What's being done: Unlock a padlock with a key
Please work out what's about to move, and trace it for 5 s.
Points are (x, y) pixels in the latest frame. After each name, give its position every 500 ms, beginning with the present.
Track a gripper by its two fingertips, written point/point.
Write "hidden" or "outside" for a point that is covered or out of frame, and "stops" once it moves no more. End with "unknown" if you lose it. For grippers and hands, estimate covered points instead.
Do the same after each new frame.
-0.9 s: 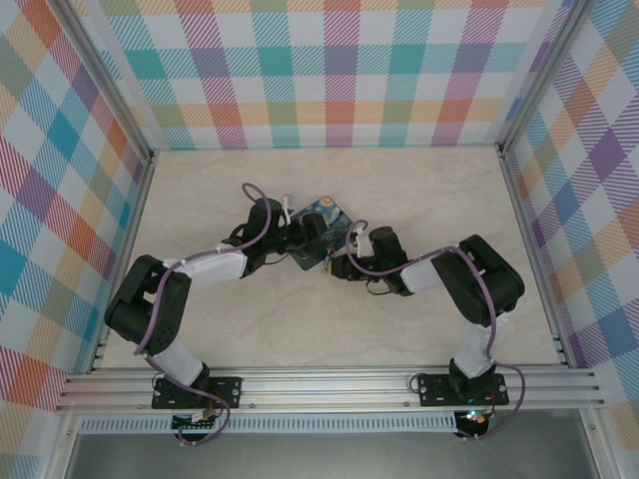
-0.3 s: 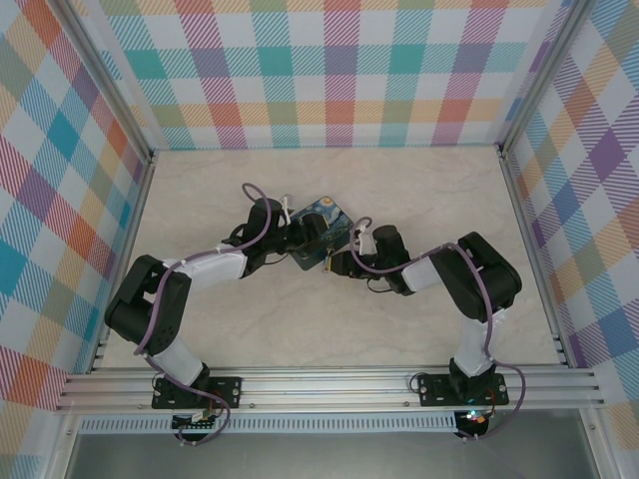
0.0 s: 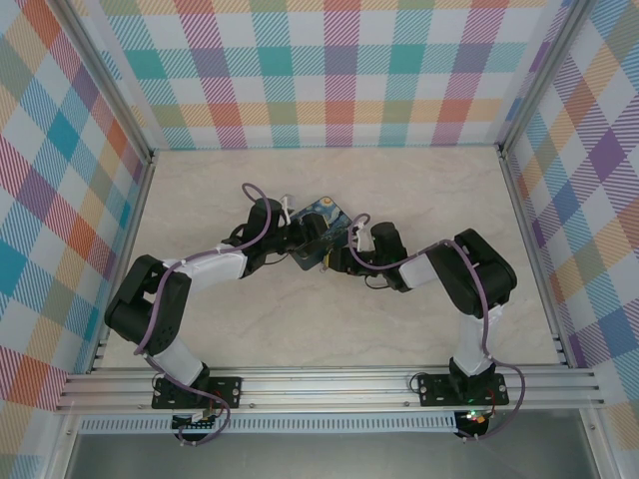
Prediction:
small blue padlock with key: (326, 260) (326, 260) (326, 259) (327, 259) (327, 259) (329, 256) (331, 252) (346, 248) (355, 285) (360, 295) (360, 295)
robot's left gripper: (308, 231)/(325, 222) (308, 231)/(325, 222) (308, 231)/(325, 222) (308, 231)/(325, 222) (308, 231)/(325, 222) (308, 231)/(324, 222) (309, 233)/(325, 224) (306, 233)/(324, 224) (271, 215)/(294, 204) (229, 230)/(255, 215) (186, 250)/(219, 236)
robot's right gripper: (327, 256)/(334, 257) (326, 255)/(335, 255) (329, 250)/(339, 249) (330, 253)/(337, 252) (330, 253)/(335, 252) (335, 251)/(336, 251) (338, 242)/(339, 243) (356, 229)/(356, 229) (359, 274)/(360, 274) (363, 277)/(377, 280) (419, 235)/(455, 236)

